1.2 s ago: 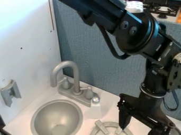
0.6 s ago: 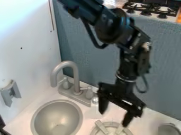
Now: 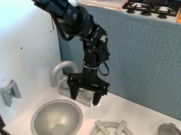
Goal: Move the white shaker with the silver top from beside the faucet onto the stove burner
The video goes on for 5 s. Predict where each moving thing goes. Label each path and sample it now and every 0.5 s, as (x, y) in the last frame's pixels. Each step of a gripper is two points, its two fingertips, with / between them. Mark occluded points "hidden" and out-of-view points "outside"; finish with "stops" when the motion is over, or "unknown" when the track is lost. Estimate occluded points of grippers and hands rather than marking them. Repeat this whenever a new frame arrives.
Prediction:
white shaker with silver top: (96, 108) (96, 108) (96, 108) (96, 108) (95, 108) (106, 112) (126, 127) (121, 128) (117, 129) (114, 131) (114, 133)
black robot gripper: (74, 100)/(94, 106) (81, 100)/(100, 104) (86, 100)/(104, 103) (88, 101)/(102, 103) (90, 101)/(101, 103) (100, 105)/(112, 107) (119, 118)/(132, 122) (116, 119)/(128, 124) (112, 121)/(124, 127) (109, 123)/(121, 130) (105, 124)/(122, 133)

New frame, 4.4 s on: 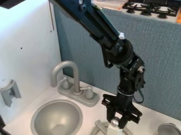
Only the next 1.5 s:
white shaker with silver top: (114, 130) (114, 133) (114, 134) (114, 134)
black robot gripper: (110, 122)/(121, 129) (106, 124)/(122, 132) (111, 125)/(130, 134) (128, 125)/(150, 134)

